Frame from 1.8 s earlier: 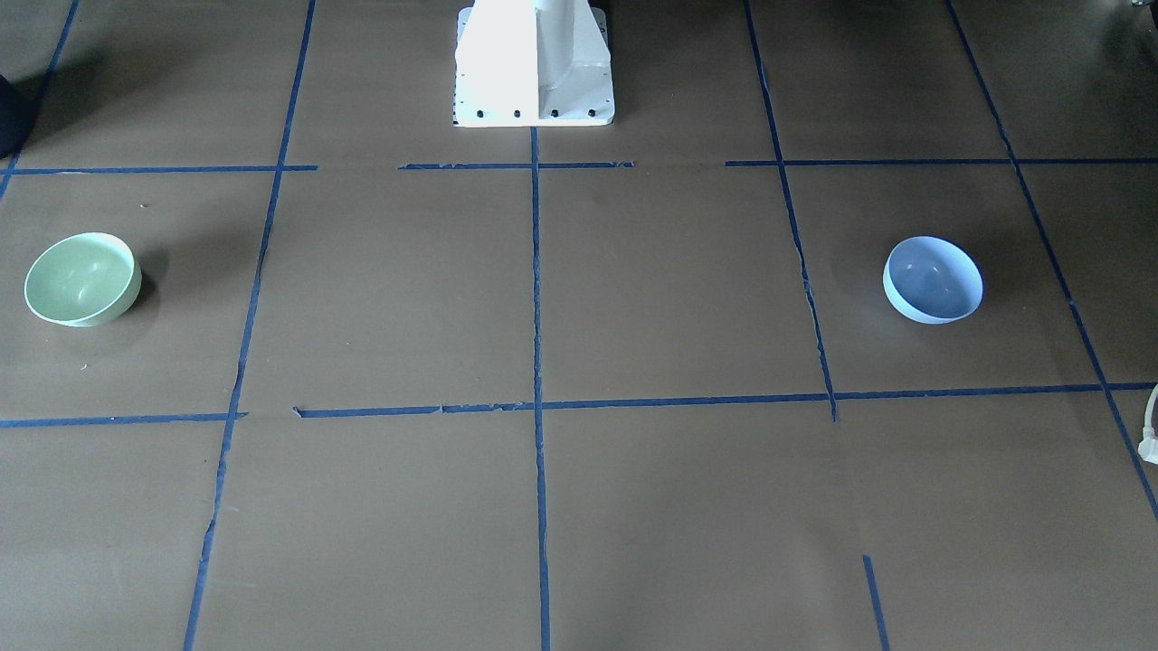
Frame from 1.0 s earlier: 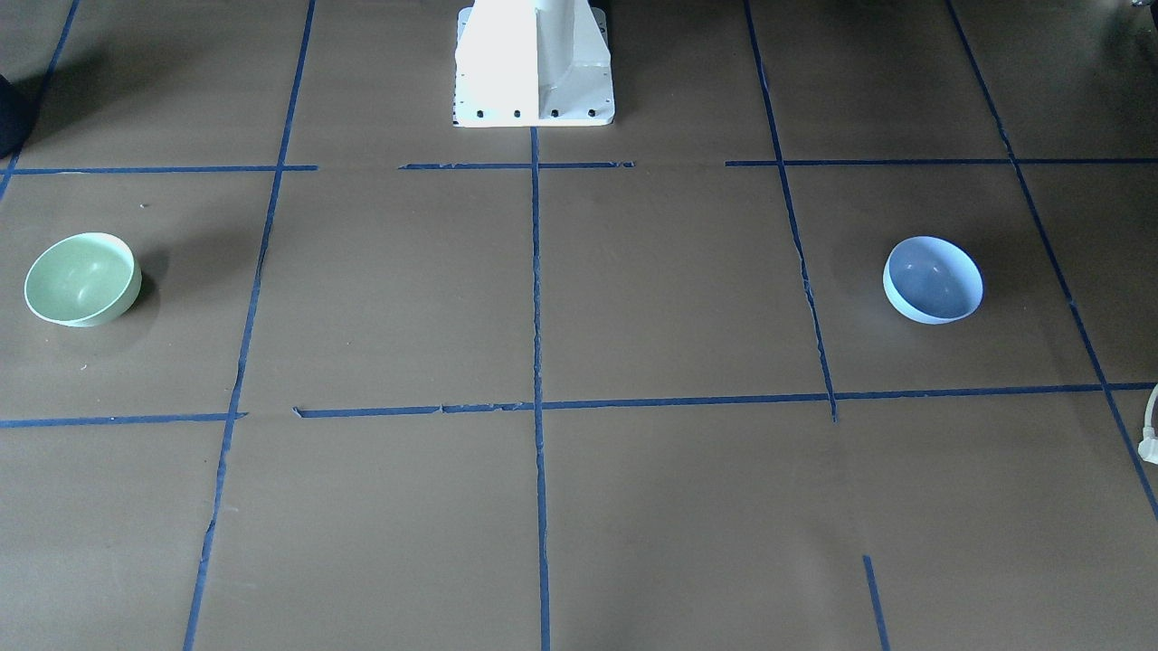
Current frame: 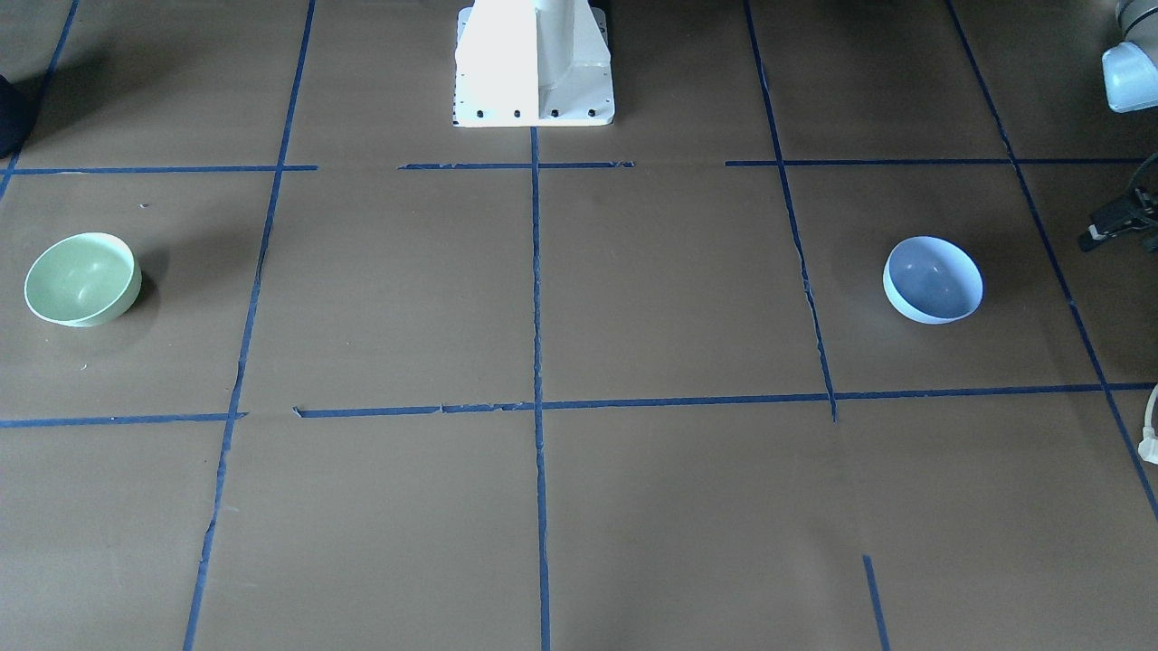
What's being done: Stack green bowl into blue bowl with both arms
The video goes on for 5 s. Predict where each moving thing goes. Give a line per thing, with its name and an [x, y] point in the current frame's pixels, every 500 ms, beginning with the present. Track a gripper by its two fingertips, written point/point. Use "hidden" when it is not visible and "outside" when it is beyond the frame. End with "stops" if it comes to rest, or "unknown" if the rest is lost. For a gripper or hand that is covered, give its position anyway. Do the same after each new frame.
blue bowl: [932, 280] [932, 280] [932, 280] [927, 277] [892, 260] [724, 258] [569, 258] [539, 269] stops
robot's left gripper: [1141, 248]/[1082, 247] [1027, 266]/[976, 267] [986, 273]/[938, 275] [958, 275]/[948, 275] [928, 260]/[925, 260] [780, 266]/[777, 267] [600, 246]/[597, 246] [569, 259]/[566, 260] [583, 265]/[572, 267] [619, 253]/[567, 265] [670, 214]/[610, 228]

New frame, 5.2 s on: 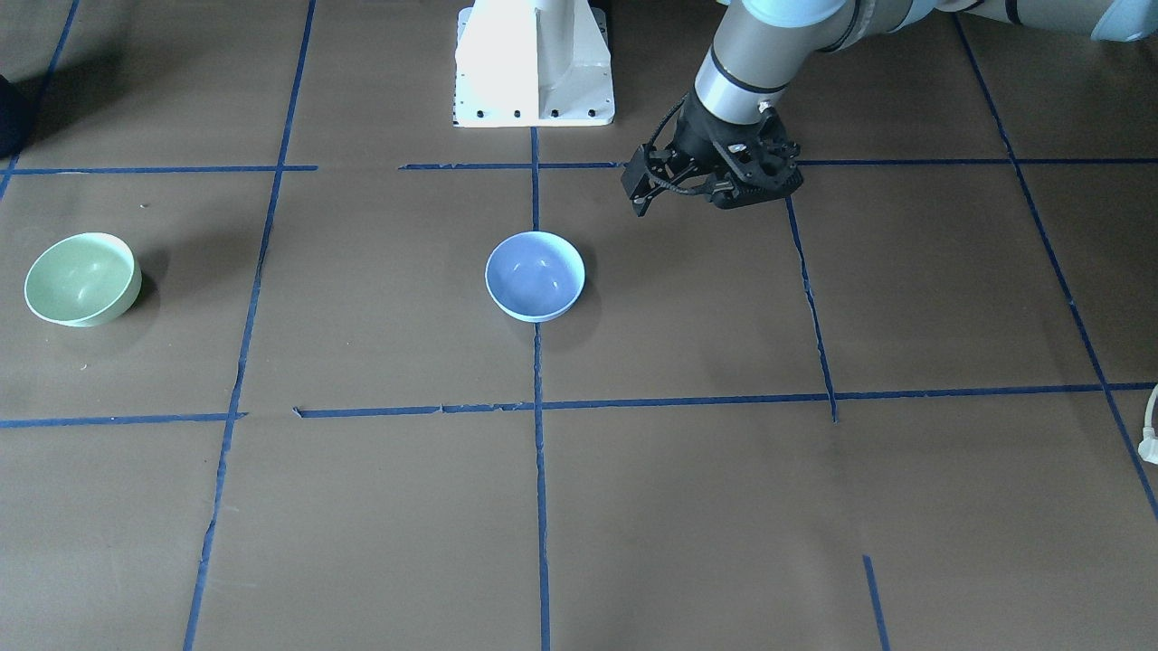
green bowl: [83, 280] [83, 280] [83, 280] [93, 278] [113, 274] [133, 270] [270, 265] [415, 261] [512, 253] [534, 247] [534, 258]
robot's left gripper: [703, 196]/[639, 208] [762, 171]/[693, 181] [769, 171]/[701, 182] [770, 171]/[701, 182] [770, 171]/[702, 182] [774, 171]/[706, 182] [858, 190]/[786, 194] [975, 214]/[897, 212] [1048, 239]/[966, 236] [1056, 241]/[975, 239] [1059, 242]/[977, 241]
robot's right gripper: outside [23, 272]/outside [66, 273]/[12, 277] [80, 274]/[27, 278] [68, 279]/[58, 280] [103, 275]/[101, 275] [201, 282]/[198, 283] [367, 289]/[364, 290] [483, 257]/[480, 258] [494, 254]/[491, 255] [502, 259]/[489, 261]

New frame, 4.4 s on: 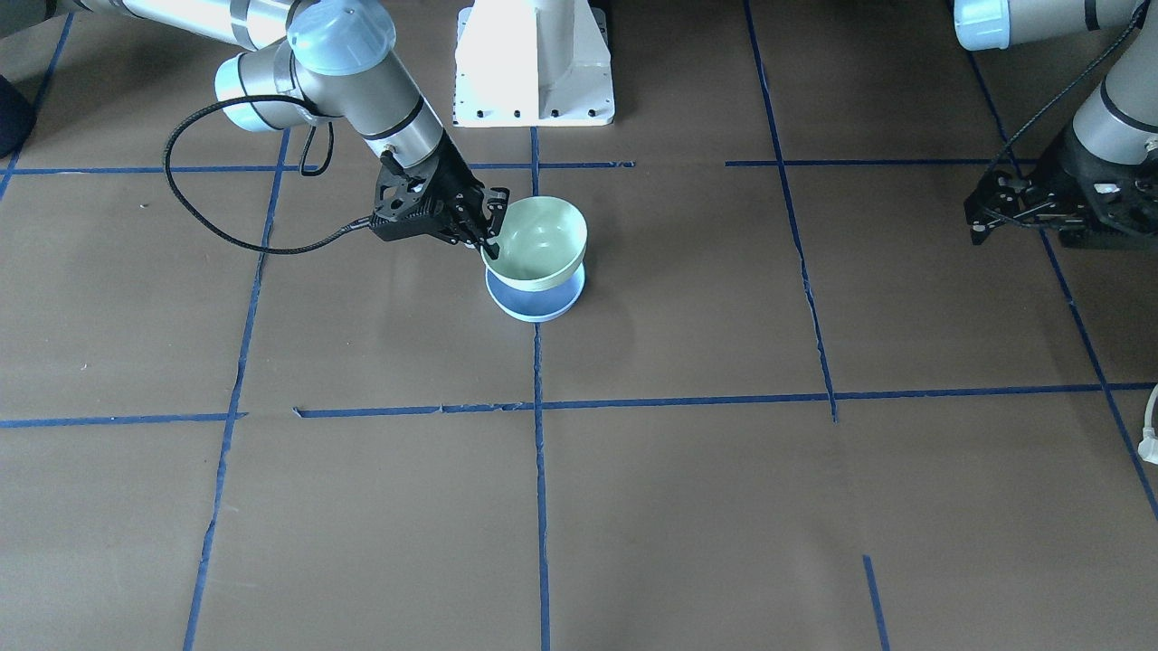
green bowl: [534, 244] [534, 255] [534, 266] stops
robot's left gripper: [1056, 241]/[974, 239] [1058, 242]/[977, 240] [1059, 243]/[978, 241] [1076, 244]/[995, 240] outside/[1115, 251] outside outside stops
robot's right gripper: [494, 252]/[491, 253] [496, 257]/[492, 258] [513, 261]/[470, 268] [470, 274]/[407, 279] [325, 289]/[250, 300] [103, 310]/[18, 332] outside outside outside outside outside

